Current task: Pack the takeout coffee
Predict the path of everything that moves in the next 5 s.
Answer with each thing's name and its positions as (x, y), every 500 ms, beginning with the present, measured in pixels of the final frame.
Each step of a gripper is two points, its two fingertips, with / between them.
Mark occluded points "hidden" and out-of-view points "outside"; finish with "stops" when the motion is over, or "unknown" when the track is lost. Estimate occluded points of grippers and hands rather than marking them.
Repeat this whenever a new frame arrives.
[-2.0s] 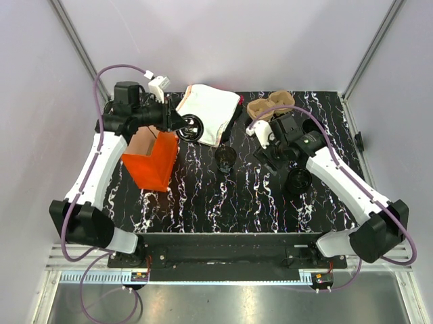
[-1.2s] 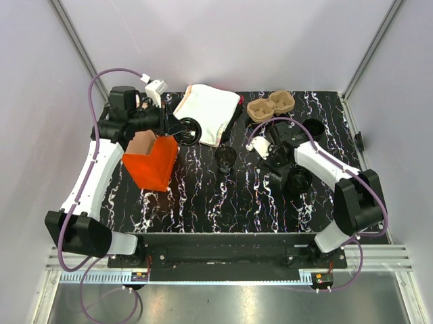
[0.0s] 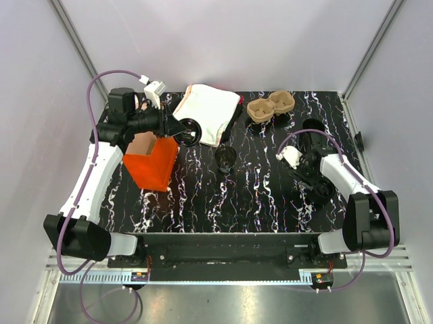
black coffee lid: (187, 132) (193, 134) (199, 136) hidden hidden hidden hidden hidden (239, 128) (281, 116) (306, 111)
orange paper bag: (150, 155) (151, 155) (152, 154) (153, 154) (154, 153) (154, 152) (154, 152) (157, 147) (159, 144) stops
robot's left gripper: (183, 127)/(186, 128) (188, 129)/(190, 130) (196, 130)/(198, 130) (203, 139)/(205, 138) (205, 138)/(208, 138) (205, 136)/(208, 136) (202, 134)/(210, 134) (199, 107)/(211, 112) (201, 97)/(213, 108) (216, 128)/(231, 146) (204, 124)/(217, 144)
robot's right gripper: (307, 186)/(313, 176) (291, 153)/(301, 141) (249, 152)/(255, 133) (219, 154)/(221, 133) (210, 160)/(210, 142) (207, 153)/(207, 144) (207, 150)/(207, 148) (211, 146)/(212, 144) (232, 134)/(232, 132) (291, 110)/(292, 109) (299, 109)/(301, 109)

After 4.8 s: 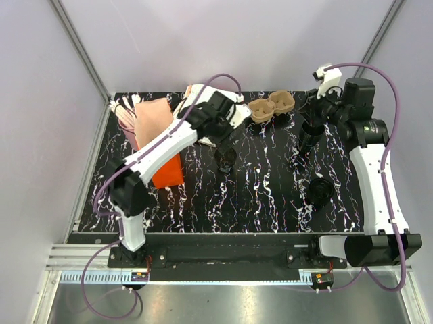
black coffee lid: (306, 111) (305, 110) (304, 109) (299, 110) (285, 116) (261, 129) (243, 144) (234, 151) (231, 149) stops
orange paper bag: (159, 143) (159, 143) (157, 144) (140, 153) (135, 155) stops
robot's left gripper: (212, 129)/(227, 147) (191, 119)/(204, 138) (174, 136)/(184, 157) (161, 149)/(169, 170) (164, 140)/(175, 160) (203, 119)/(217, 138) (222, 125)/(226, 145) (230, 133)/(225, 154) (236, 142)/(230, 160) (234, 146)/(231, 155) (233, 150)/(232, 153)
robot's right gripper: (300, 110)/(302, 110) (297, 111)/(298, 110) (295, 111)/(296, 110) (291, 114)/(292, 114) (280, 122)/(281, 121) (260, 134)/(261, 133) (246, 153)/(245, 151) (241, 157)/(240, 156) (237, 153)/(237, 152) (237, 152)/(236, 151) (236, 149)/(235, 144)

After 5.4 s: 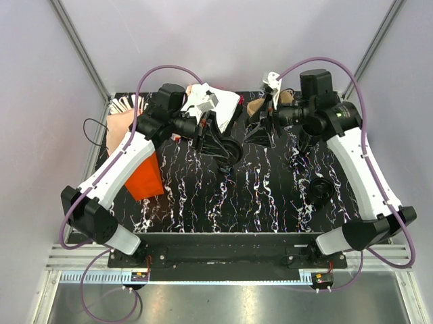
black coffee lid: (229, 151) (225, 161) hidden hidden hidden hidden hidden hidden (228, 156) (226, 156) (224, 154)
robot's left gripper: (231, 151)/(230, 154) (228, 163)/(229, 165) (226, 165)/(227, 166) (225, 163)/(225, 164) (224, 163)/(224, 164) (224, 163)/(224, 164) (224, 162)/(225, 164) (217, 145)/(220, 151) (207, 140)/(216, 143) (205, 134)/(217, 134) (204, 135)/(216, 135)
robot's right gripper: (244, 140)/(249, 121) (251, 164)/(250, 138) (232, 187)/(226, 167) (227, 184)/(224, 168) (226, 181)/(223, 168) (224, 176)/(223, 169) (221, 171)/(221, 171) (223, 176)/(223, 176) (236, 160)/(236, 160) (227, 162)/(227, 162) (222, 157)/(222, 157)

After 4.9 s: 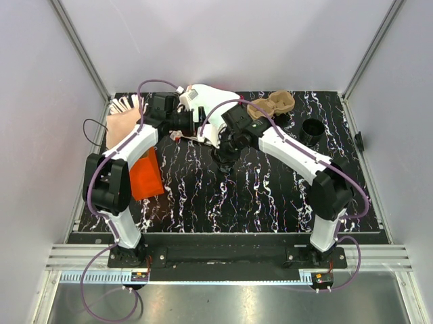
robot's left gripper: (204, 133)/(217, 134) (203, 138)/(215, 138) (202, 141)/(214, 141) (203, 145)/(215, 145) (203, 147)/(215, 148) (203, 147)/(216, 148) (204, 148)/(216, 148) (213, 151)/(224, 150) (215, 153)/(226, 152) (219, 153)/(226, 152) (220, 153)/(227, 152)
robot's right gripper: (223, 160)/(223, 160) (223, 157)/(223, 157) (223, 158)/(223, 158) (225, 160)/(225, 160) (225, 160)/(225, 160) (224, 162)/(225, 158) (221, 157)/(224, 144) (236, 148)/(244, 134) (240, 162)/(248, 154) (236, 155)/(243, 153) (239, 146)/(242, 148)

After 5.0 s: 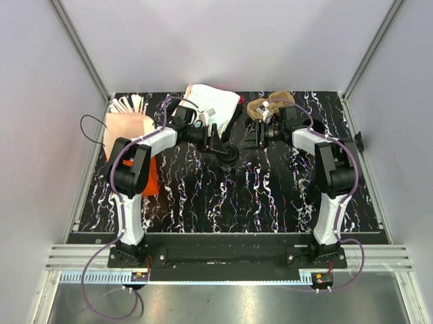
robot's right gripper: (239, 146)/(242, 148) (237, 146)/(239, 147) (237, 149)/(239, 151) (238, 151)/(238, 151) (237, 153)/(238, 153) (237, 154)/(237, 154) (235, 152)/(235, 152) (236, 151)/(242, 151) (243, 159)/(245, 159) (242, 165)/(243, 166) (240, 167)/(241, 168)

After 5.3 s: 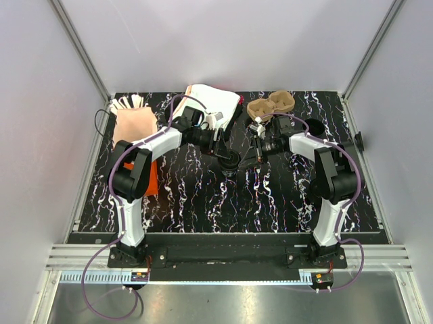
robot's left gripper: (222, 157)/(230, 158) (222, 157)/(230, 158) (222, 156)/(230, 157) (222, 156)/(230, 156) (223, 156)/(230, 156) (221, 156)/(232, 157) (223, 155)/(234, 155) (221, 152)/(231, 151) (215, 150)/(225, 148) (216, 153)/(224, 151) (217, 153)/(224, 151)
robot's right gripper: (240, 167)/(240, 167) (239, 167)/(240, 167) (238, 164)/(245, 166) (235, 155)/(241, 158) (234, 156)/(238, 159) (235, 156)/(238, 158) (234, 157)/(236, 159) (234, 158)/(237, 159) (238, 156)/(240, 157) (242, 152)/(244, 153) (243, 152)/(245, 153)

